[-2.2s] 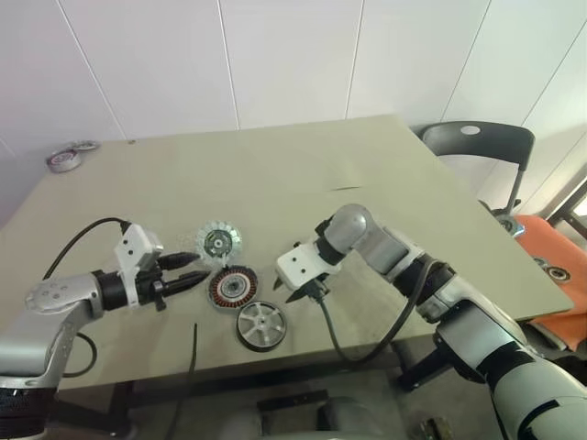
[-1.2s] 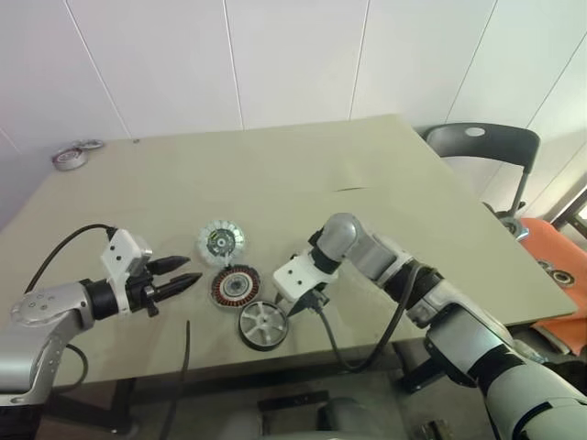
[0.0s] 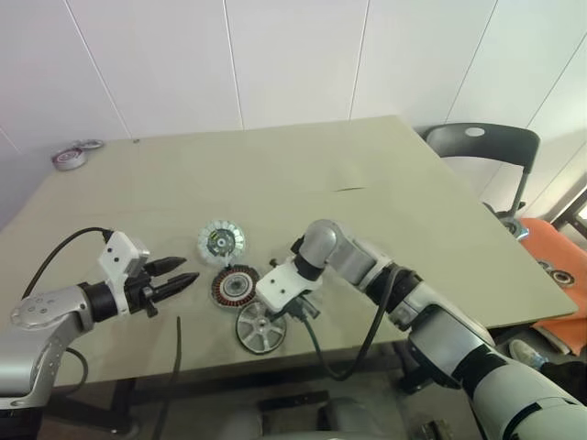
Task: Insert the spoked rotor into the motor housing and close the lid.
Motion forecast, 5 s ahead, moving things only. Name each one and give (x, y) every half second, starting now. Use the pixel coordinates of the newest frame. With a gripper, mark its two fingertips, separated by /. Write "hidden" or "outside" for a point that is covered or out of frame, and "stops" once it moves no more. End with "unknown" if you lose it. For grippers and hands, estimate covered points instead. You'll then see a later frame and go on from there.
spoked rotor: (260, 328) (261, 308) (292, 299) (265, 290) (241, 277) (237, 281) (233, 279) (234, 279) (230, 282) stops
round finned motor lid: (221, 243) (216, 244) (216, 243) (216, 243) (216, 243) (214, 243) (209, 244) stops
left gripper: (187, 259)/(200, 273) (186, 254)/(199, 268) (186, 248)/(199, 263) (181, 253)/(194, 268) (177, 255)/(191, 269) (176, 261)/(190, 276) (166, 272)/(179, 289) (158, 272)/(172, 288) stops
right gripper: (265, 316)/(271, 321) (267, 295)/(272, 301) (295, 288)/(301, 293) (270, 279)/(275, 283) (245, 265)/(250, 269) (240, 269)/(245, 273) (236, 268)/(241, 273) (236, 268)/(241, 272) (232, 270)/(237, 275) stops

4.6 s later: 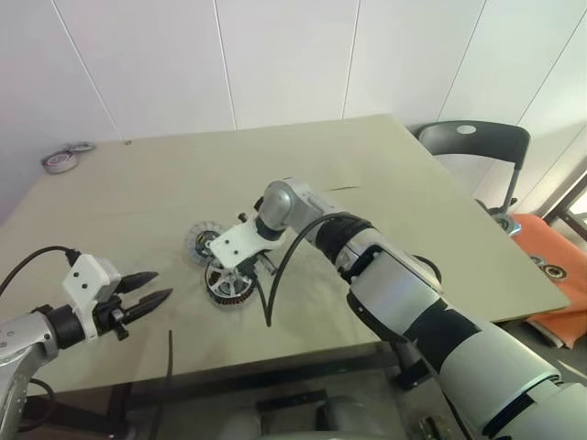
spoked rotor: (228, 277) (230, 284) (222, 284) (224, 283) (225, 283) (225, 285) (228, 287) stops
right gripper: (231, 267)/(237, 271) (233, 272)/(238, 277) (226, 274)/(232, 279) (229, 274)/(234, 278) (229, 274)/(235, 278) (230, 274)/(235, 279) (231, 275)/(237, 280) stops

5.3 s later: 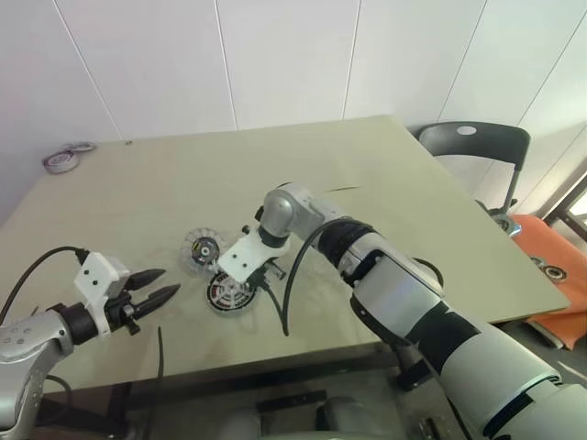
left gripper: (167, 270)/(181, 284) (168, 266)/(183, 280) (173, 261)/(188, 275) (167, 270)/(182, 285) (160, 280)/(175, 294) (161, 275)/(175, 288) (162, 270)/(175, 284) (163, 266)/(176, 279) (133, 259)/(150, 272) (131, 263)/(150, 274) (146, 257)/(163, 269)
right gripper: (233, 277)/(240, 283) (209, 249)/(215, 259) (203, 243)/(206, 247) (205, 253)/(209, 258) (208, 263)/(212, 268) (217, 274)/(223, 281) (218, 270)/(223, 277) (218, 267)/(224, 272) (220, 225)/(223, 230) (247, 222)/(245, 238) (233, 255)/(249, 266)

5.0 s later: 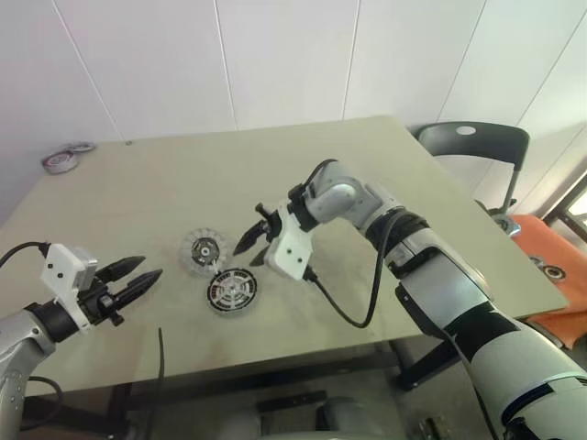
spoked rotor: (231, 290) (231, 290) (231, 290) (231, 290) (231, 290) (230, 289) (229, 287) (237, 275) (256, 270) (264, 277) (260, 280)
motor housing with copper coils: (231, 292) (231, 292) (231, 292) (231, 292) (231, 292) (230, 291) (229, 289) (237, 279) (256, 275) (264, 282) (260, 285)
round finned motor lid: (204, 251) (204, 251) (204, 251) (204, 251) (204, 251) (208, 246) (213, 240) (232, 237) (257, 234) (270, 234) (269, 235)
left gripper: (146, 257)/(163, 269) (146, 262)/(163, 274) (146, 266)/(163, 278) (151, 262)/(168, 274) (152, 264)/(170, 275) (152, 265)/(169, 276) (151, 264)/(169, 275) (155, 261)/(173, 272) (162, 257)/(179, 268) (167, 255)/(183, 266) (167, 256)/(183, 267)
right gripper: (233, 255)/(249, 266) (234, 269)/(249, 279) (238, 275)/(253, 281) (248, 279)/(264, 284) (248, 284)/(265, 289) (248, 286)/(260, 291) (248, 288)/(254, 291) (252, 279)/(258, 283) (267, 276)/(273, 280) (274, 283)/(280, 287) (271, 285)/(277, 290)

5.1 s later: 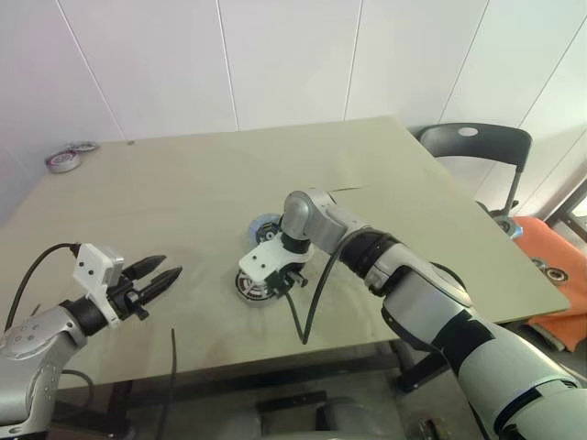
spoked rotor: (259, 280) (257, 280) (255, 279) (254, 279) (254, 279) (252, 279) (247, 277) (246, 273) stops
motor housing with copper coils: (259, 285) (257, 284) (255, 283) (254, 282) (254, 282) (252, 283) (247, 281) (246, 278) stops
round finned motor lid: (269, 235) (269, 235) (269, 235) (269, 235) (269, 235) (267, 235) (268, 238) (279, 242) (284, 251) (287, 255) (287, 256)
left gripper: (167, 257)/(182, 268) (169, 255)/(184, 266) (172, 253)/(186, 265) (173, 252)/(188, 264) (172, 254)/(187, 266) (171, 255)/(186, 267) (172, 253)/(187, 265) (175, 252)/(190, 264) stops
right gripper: (270, 285)/(276, 291) (271, 279)/(280, 286) (273, 272)/(284, 282) (274, 267)/(287, 279) (273, 271)/(285, 282) (271, 275)/(281, 283) (265, 277)/(271, 281) (258, 278)/(263, 283) (251, 280)/(256, 283) (248, 281)/(256, 284) (258, 276)/(270, 283)

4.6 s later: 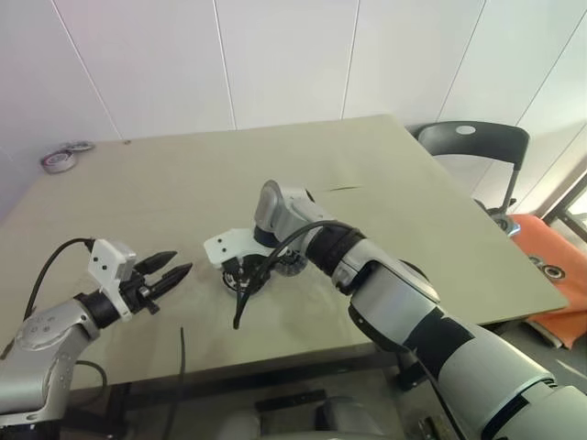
spoked rotor: (246, 273) (243, 273) (245, 274) (241, 279) (249, 279) (258, 283) (250, 283) (244, 278) stops
motor housing with copper coils: (246, 278) (243, 278) (245, 279) (240, 283) (249, 282) (257, 286) (250, 286) (244, 282) stops
round finned motor lid: (288, 256) (286, 256) (285, 253) (274, 246) (294, 258) (304, 266) (298, 268) (289, 267) stops
left gripper: (177, 252)/(193, 263) (178, 248)/(193, 259) (177, 249)/(192, 260) (175, 251)/(191, 262) (179, 248)/(194, 259) (188, 245)/(201, 256) (187, 247)/(201, 259) (183, 250)/(197, 261) (182, 249)/(197, 261) (182, 246)/(196, 258) (181, 244)/(196, 256)
right gripper: (248, 281)/(257, 284) (260, 274)/(273, 282) (258, 280)/(267, 287) (254, 285)/(259, 289) (260, 287)/(266, 291) (267, 292)/(272, 296) (258, 294)/(264, 297) (249, 290)/(258, 294) (238, 247)/(244, 258) (247, 202)/(247, 220) (297, 203)/(296, 219)

